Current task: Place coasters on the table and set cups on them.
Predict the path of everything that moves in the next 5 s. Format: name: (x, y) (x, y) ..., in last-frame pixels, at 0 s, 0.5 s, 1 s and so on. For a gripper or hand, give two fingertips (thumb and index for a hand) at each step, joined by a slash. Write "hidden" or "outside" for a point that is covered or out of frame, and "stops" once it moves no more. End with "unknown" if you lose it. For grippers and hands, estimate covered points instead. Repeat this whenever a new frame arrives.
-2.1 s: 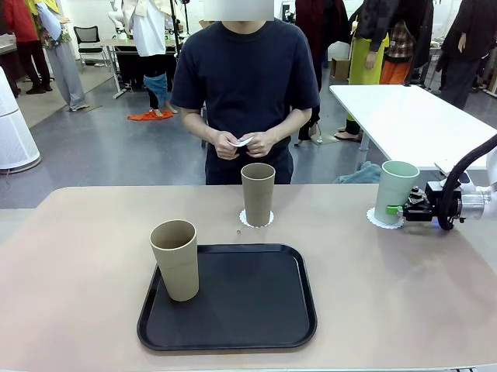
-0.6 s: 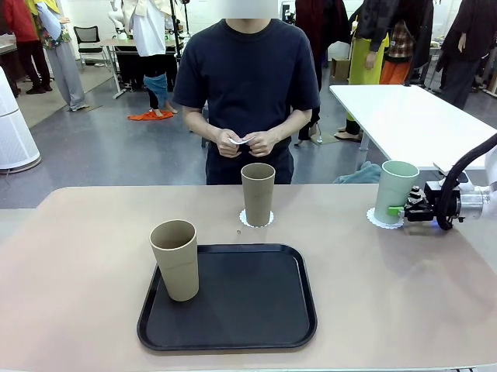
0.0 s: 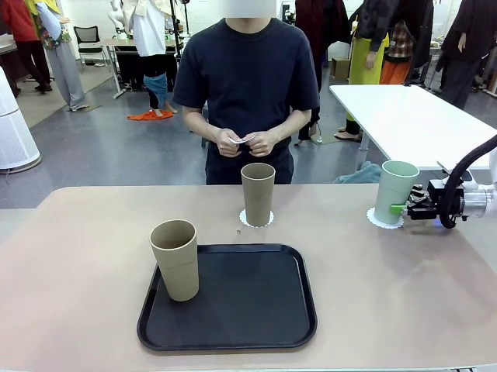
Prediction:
white scalloped coaster: (241, 140) (242, 140) (241, 139) (239, 139) (235, 130) (233, 124) stops
hand on the left: (239, 139)/(238, 145) (238, 139)/(240, 145) (236, 137)/(241, 143) (228, 136)/(237, 143) (223, 127)/(234, 135) (221, 121)/(234, 130) stops
hand on the right: (243, 138)/(246, 143) (245, 139)/(246, 143) (247, 136)/(244, 143) (252, 138)/(248, 145) (279, 166)/(279, 174) (294, 183)/(297, 193) (290, 184)/(294, 193) stops
robot's right gripper: (385, 194)/(391, 209) (388, 193)/(394, 208) (391, 192)/(397, 206) (390, 192)/(397, 206) (391, 191)/(398, 205) (395, 190)/(401, 203) (397, 189)/(403, 203) (396, 190)/(404, 204) (400, 189)/(408, 202) (407, 187)/(416, 200) (423, 182)/(430, 196)

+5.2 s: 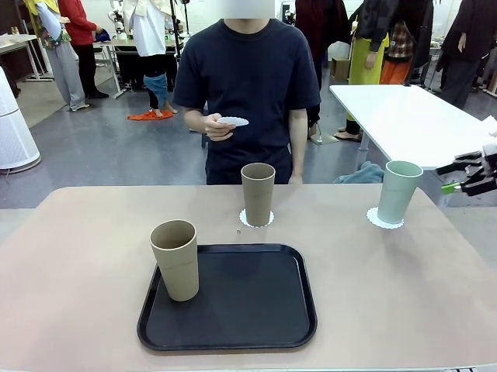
robot's right gripper: (439, 171)/(443, 189) (438, 162)/(441, 184) (430, 174)/(430, 200) (432, 185)/(435, 212) (432, 181)/(434, 208) (432, 181)/(435, 209) (441, 176)/(440, 203) outside/(483, 187) outside/(486, 187) outside/(479, 191) outside

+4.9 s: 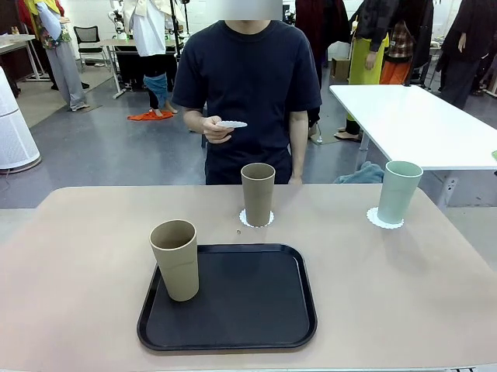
white scalloped coaster: (231, 124) (231, 124) (230, 125) (229, 125) (202, 144) (133, 187) (113, 206) (105, 219) (100, 226) stops
hand on the left: (220, 120)/(233, 129) (219, 121)/(232, 129) (218, 121)/(232, 130) (217, 122)/(231, 131) (191, 139)/(198, 145) (126, 179)/(118, 178) (152, 180)/(143, 180) (201, 170)/(195, 172) (231, 165)/(228, 169) (233, 165)/(231, 170) (235, 166)/(235, 170)
hand on the right: (290, 184)/(293, 194) (290, 185)/(293, 194) (289, 185)/(292, 195) (289, 186)/(292, 195) (289, 186)/(293, 195) (289, 185)/(292, 194) (286, 184)/(289, 194) (281, 184)/(284, 194) (279, 185)/(282, 194) stops
robot's left gripper: outside outside outside outside outside outside outside outside outside outside (40, 193)/(26, 181)

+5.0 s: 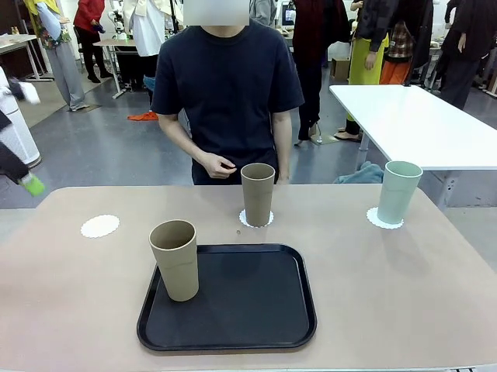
hand on the left: (235, 166)/(235, 170) (243, 181)/(238, 185) (217, 190)/(214, 199) (204, 191)/(201, 201) stops
hand on the right: (277, 186)/(280, 195) (288, 189)/(291, 198) (302, 191)/(305, 200) (297, 191)/(300, 201) (292, 191)/(295, 201) stops
robot's left gripper: (40, 193)/(26, 181) (35, 226)/(29, 196) (40, 229)/(35, 200) (60, 223)/(76, 194) (54, 198)/(85, 177) (74, 211)/(90, 188) (76, 215)/(91, 192) (76, 221)/(92, 198) (96, 248)/(112, 228) (126, 261)/(140, 237) (139, 267)/(156, 243)

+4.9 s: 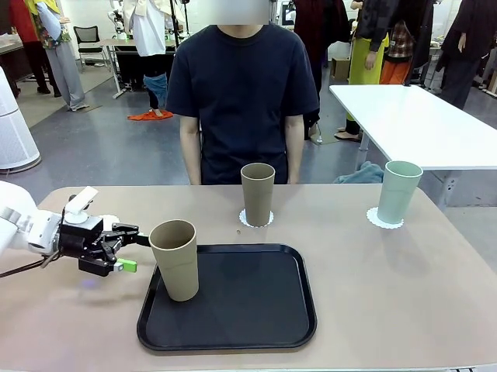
brown cup: (177, 260) (177, 260) (177, 260) (177, 260) (177, 260) (177, 260) (178, 260) (178, 260) (179, 260) (178, 258) (152, 206)
robot's left gripper: (138, 267)/(154, 243) (140, 268)/(160, 242) (146, 272)/(166, 245) (150, 272)/(170, 245) (157, 276)/(177, 249) (160, 277)/(180, 251) (164, 279)/(185, 253) (170, 284)/(191, 258) (180, 287)/(197, 265) (180, 287)/(198, 264) (159, 237)/(176, 216)

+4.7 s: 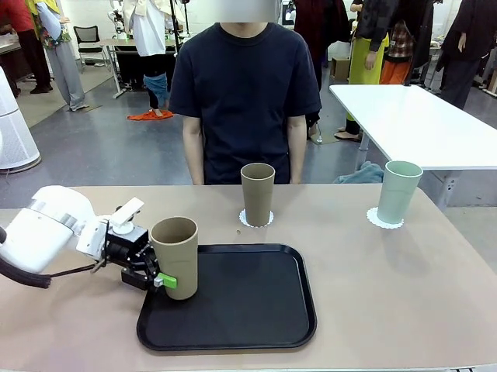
brown cup: (177, 257) (136, 172) (115, 147) (97, 141) (50, 126) (51, 128) (62, 151) (70, 169) (77, 183) (84, 197) (87, 202)
robot's left gripper: (178, 282)/(196, 259) (138, 195)/(155, 177) (125, 175)/(142, 159) (104, 161)/(119, 147) (62, 147)/(71, 132) (63, 147)/(71, 132) (69, 160)/(78, 147) (81, 194)/(88, 181) (89, 209)/(98, 195) (92, 217)/(102, 203) (93, 220)/(104, 205)

